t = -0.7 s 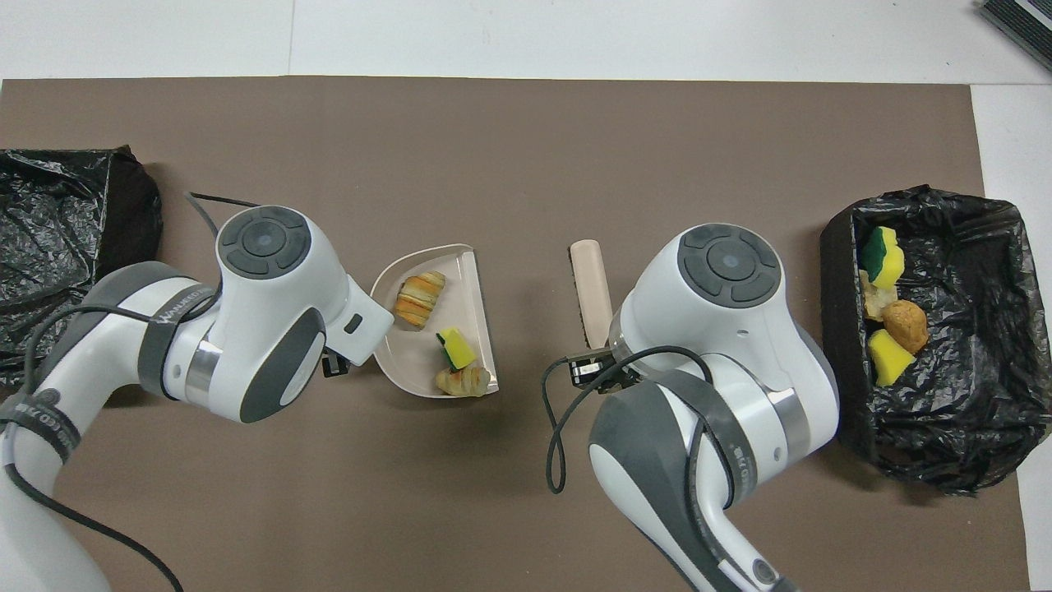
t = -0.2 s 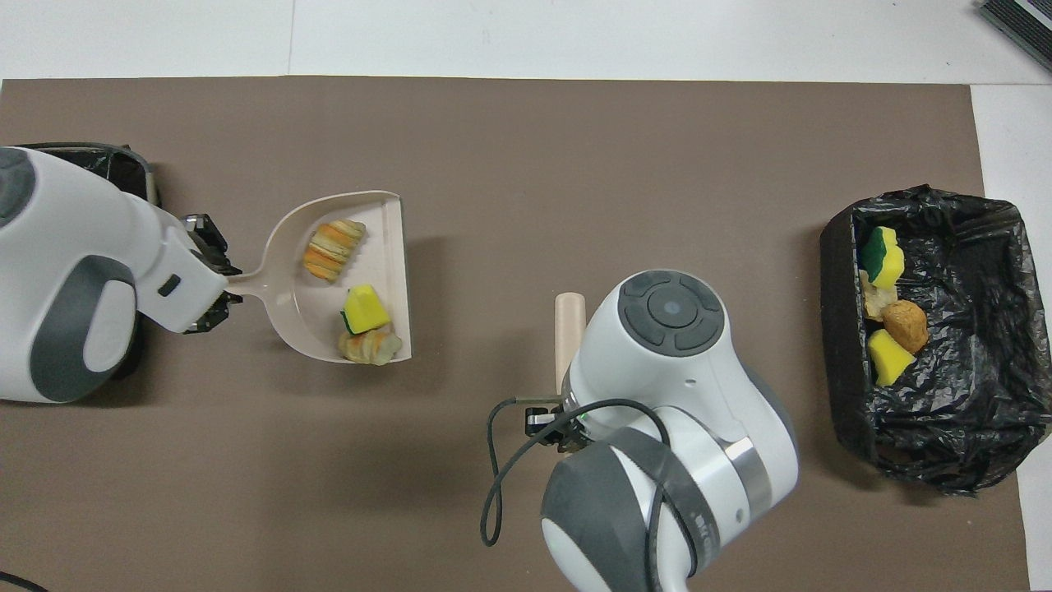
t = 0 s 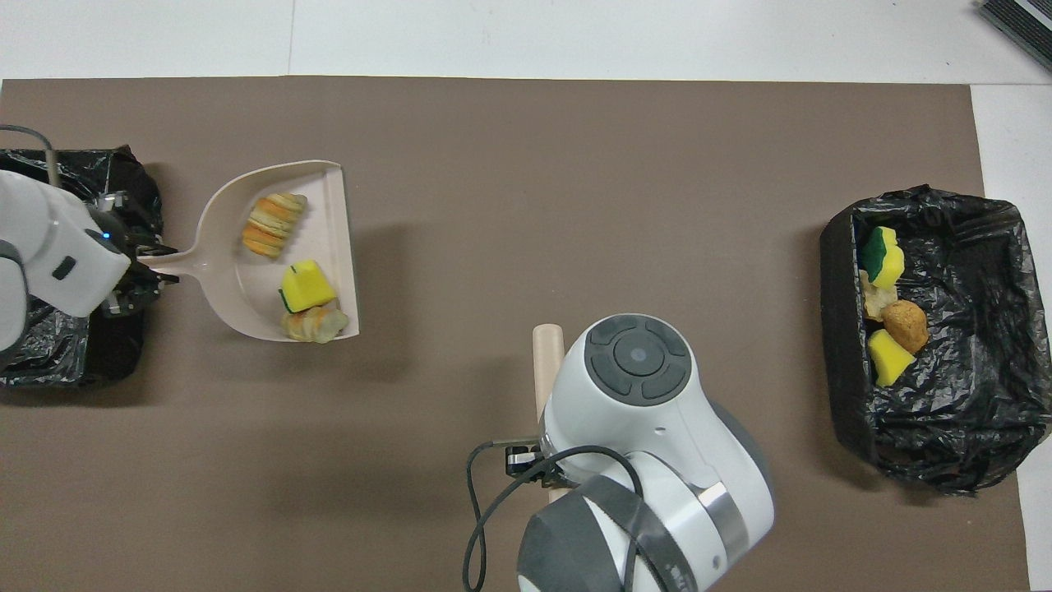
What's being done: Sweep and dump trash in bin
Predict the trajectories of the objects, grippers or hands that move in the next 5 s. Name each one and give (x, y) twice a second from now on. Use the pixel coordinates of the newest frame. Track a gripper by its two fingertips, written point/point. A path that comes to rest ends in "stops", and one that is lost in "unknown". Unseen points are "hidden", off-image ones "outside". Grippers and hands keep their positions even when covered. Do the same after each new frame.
beige dustpan: (268, 253) (120, 253) (20, 259) (6, 267) (7, 265) hidden hidden hidden hidden hidden (94, 256)
beige hand brush: (552, 429) (540, 454) (533, 470) stops
striped bread piece: (273, 224) (119, 222) (23, 220) hidden hidden (59, 245) (53, 246) (45, 248) (46, 248) (46, 248) hidden
yellow and green sponge: (306, 286) (143, 291) (41, 294) hidden hidden hidden hidden hidden (31, 315) (62, 312) hidden
tan pastry scrap: (316, 322) (154, 328) (54, 332) hidden hidden hidden hidden hidden hidden (41, 345) (41, 345)
robot's left gripper: (167, 276)/(164, 252) outside outside outside outside outside outside outside outside outside outside
robot's right gripper: (569, 473)/(549, 474) (552, 494)/(534, 495) (540, 511)/(522, 512) (541, 510)/(524, 509) (542, 509)/(524, 510) (561, 494)/(499, 494) (623, 400)/(558, 398) (729, 335)/(654, 326) (901, 281)/(817, 269) (1020, 301)/(925, 296) (1036, 313)/(942, 304)

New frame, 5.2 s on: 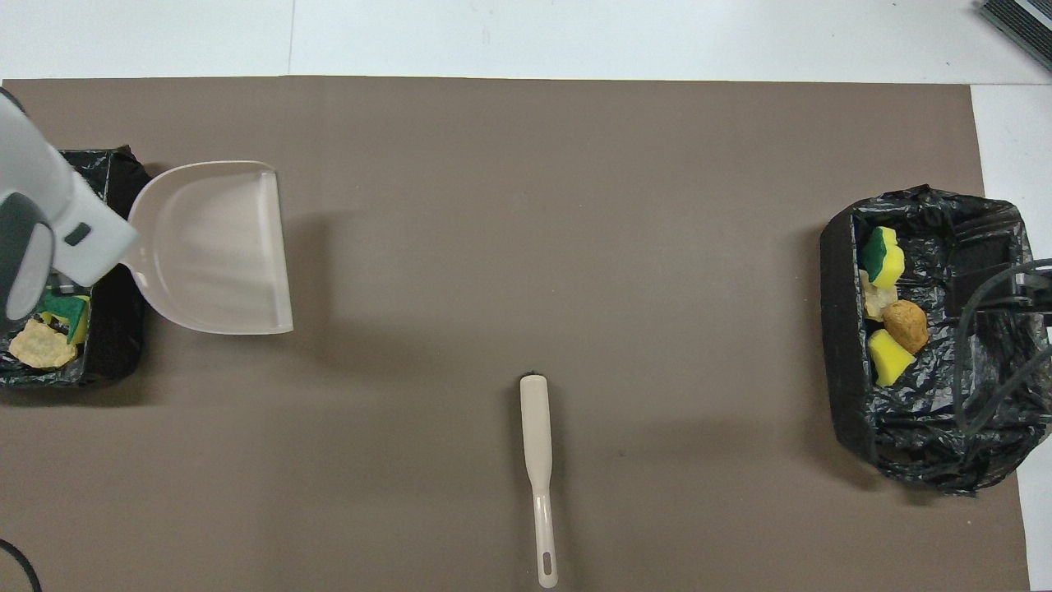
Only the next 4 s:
beige dustpan: (199, 250) (392, 226) (467, 196) (499, 196) (516, 220) stops
robot's left gripper: (82, 262)/(80, 238) (325, 282)/(310, 266) (445, 267)/(425, 262) (485, 258)/(464, 257) (508, 272)/(481, 270) (402, 243)/(335, 248) (255, 289)/(176, 290) (131, 315)/(38, 310) (100, 279)/(1, 274)

